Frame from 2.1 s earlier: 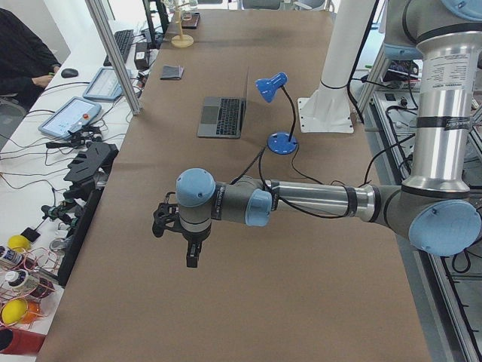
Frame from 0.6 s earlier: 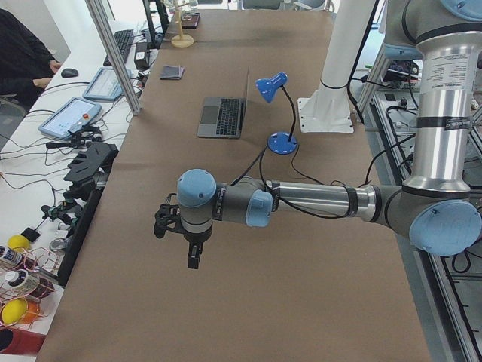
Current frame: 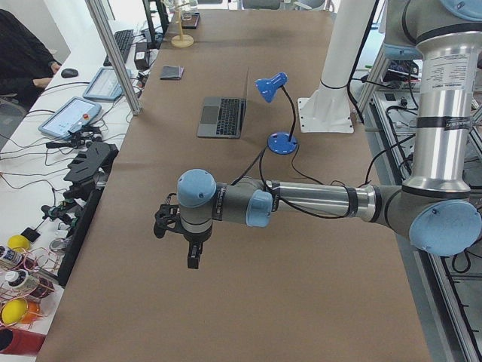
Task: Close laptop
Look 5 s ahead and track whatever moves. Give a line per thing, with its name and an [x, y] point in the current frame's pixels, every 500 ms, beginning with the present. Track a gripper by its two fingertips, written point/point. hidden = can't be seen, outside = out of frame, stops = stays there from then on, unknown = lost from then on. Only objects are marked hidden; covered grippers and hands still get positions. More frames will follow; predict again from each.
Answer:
robot's left gripper: [195, 263]/[201, 235] [195, 263]/[200, 235] [194, 261]/[199, 234] [180, 235]/[188, 210] [182, 199]/[189, 179] [199, 167]/[203, 152] [226, 145]/[226, 144] [238, 132]/[238, 132] [246, 123]/[246, 123] [249, 121]/[249, 121] [250, 122]/[250, 122]
robot's right gripper: [232, 5]/outside [232, 5]/outside [232, 5]/outside [227, 7]/[227, 3] [219, 26]/[219, 22] [220, 45]/[221, 43] [234, 61]/[234, 60] [254, 67]/[254, 67] [263, 71]/[263, 71] stops

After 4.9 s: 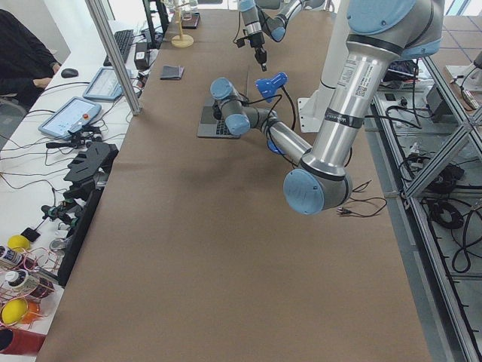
robot's left gripper: [250, 122]/[250, 122] [253, 123]/[253, 123] [257, 121]/[257, 121] [258, 116]/[258, 116] [257, 112]/[257, 112] [253, 111]/[253, 111] [237, 108]/[237, 108] [227, 112]/[227, 112] [222, 114]/[222, 114] [216, 119]/[216, 119] [210, 124]/[210, 124]
robot's right gripper: [266, 72]/[266, 72] [265, 73]/[265, 73] [264, 74]/[264, 74] [259, 78]/[259, 78] [255, 77]/[255, 77] [250, 76]/[250, 76] [245, 75]/[245, 75] [236, 77]/[236, 77] [228, 79]/[228, 79] [222, 82]/[222, 82] [217, 87]/[217, 87]

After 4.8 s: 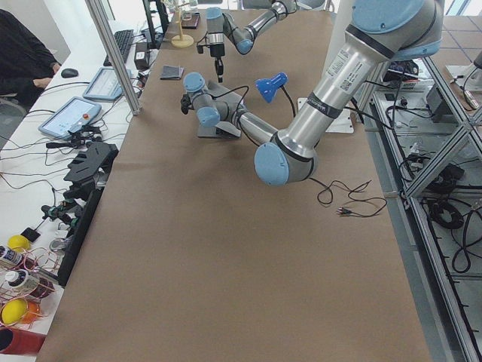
robot's left gripper: [212, 122]/[212, 122] [209, 125]/[209, 125] [208, 128]/[208, 128] [207, 131]/[207, 131] [206, 130]/[206, 130] [195, 127]/[195, 126] [166, 148]/[168, 130] [160, 209]/[167, 186] [193, 253]/[198, 227] [212, 262]/[214, 235] [204, 257]/[207, 230]
robot's right gripper: [220, 84]/[220, 84] [213, 91]/[213, 91] [210, 96]/[210, 96] [209, 96]/[209, 96] [206, 92]/[206, 92] [199, 74]/[199, 74] [193, 49]/[195, 47] [205, 25]/[204, 19] [225, 16]/[225, 9] [239, 11]/[238, 5] [239, 10]/[239, 5]

